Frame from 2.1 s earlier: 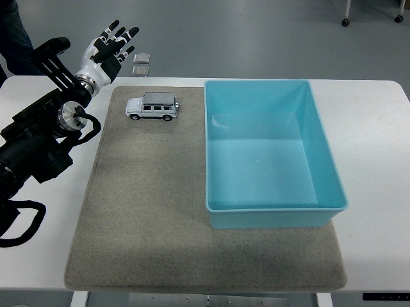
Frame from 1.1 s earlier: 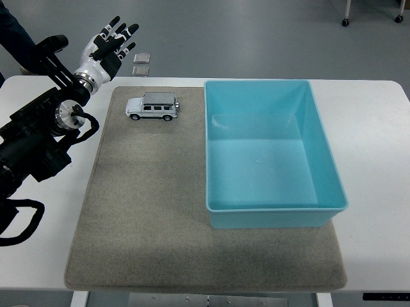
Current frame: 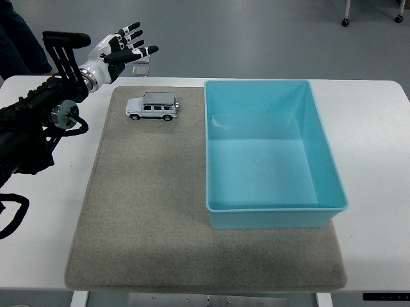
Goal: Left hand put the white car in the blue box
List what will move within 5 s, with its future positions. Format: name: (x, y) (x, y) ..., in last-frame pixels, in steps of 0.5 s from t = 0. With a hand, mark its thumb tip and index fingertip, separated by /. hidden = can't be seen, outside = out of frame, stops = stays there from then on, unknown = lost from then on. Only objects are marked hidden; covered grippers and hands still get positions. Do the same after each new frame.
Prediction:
white toy car: (152, 107) (152, 107) (152, 107) (152, 107) (152, 107) (152, 107) (152, 107) (154, 106) (153, 100) (158, 68) (183, 56)
black and white robot hand: (158, 49)/(139, 24) (174, 69)/(166, 31) (177, 92)/(181, 47) (171, 109)/(186, 64) (165, 121)/(184, 79) (161, 122)/(180, 83) (158, 122)/(178, 85) (158, 117)/(170, 90) (158, 110)/(167, 85) (163, 80)/(172, 51) (188, 69)/(198, 38)

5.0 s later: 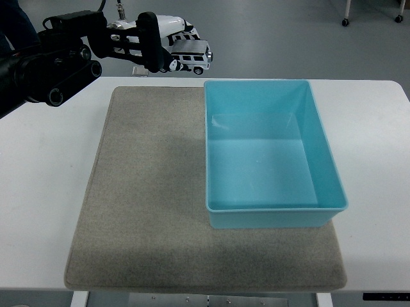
white toy car: (183, 56) (221, 70) (236, 85) (255, 109) (260, 135) (253, 144) (250, 148) (248, 142) (237, 136) stops
black and white robot hand: (188, 69)/(198, 38) (223, 84)/(237, 50) (237, 99)/(255, 67) (255, 123)/(274, 92) (258, 148)/(280, 121) (249, 156)/(276, 135) (247, 156)/(277, 135) (246, 143)/(276, 117) (241, 112)/(275, 71) (224, 66)/(230, 22) (198, 28)/(173, 0)

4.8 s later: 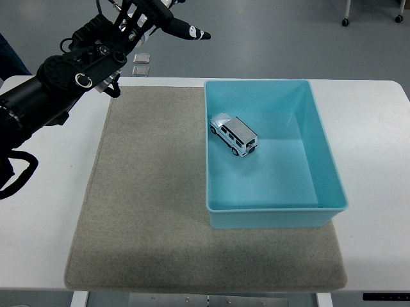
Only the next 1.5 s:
black and white robot hand: (210, 36)/(184, 1) (178, 14)/(153, 0) (175, 13)/(154, 3) (177, 15)/(156, 5)

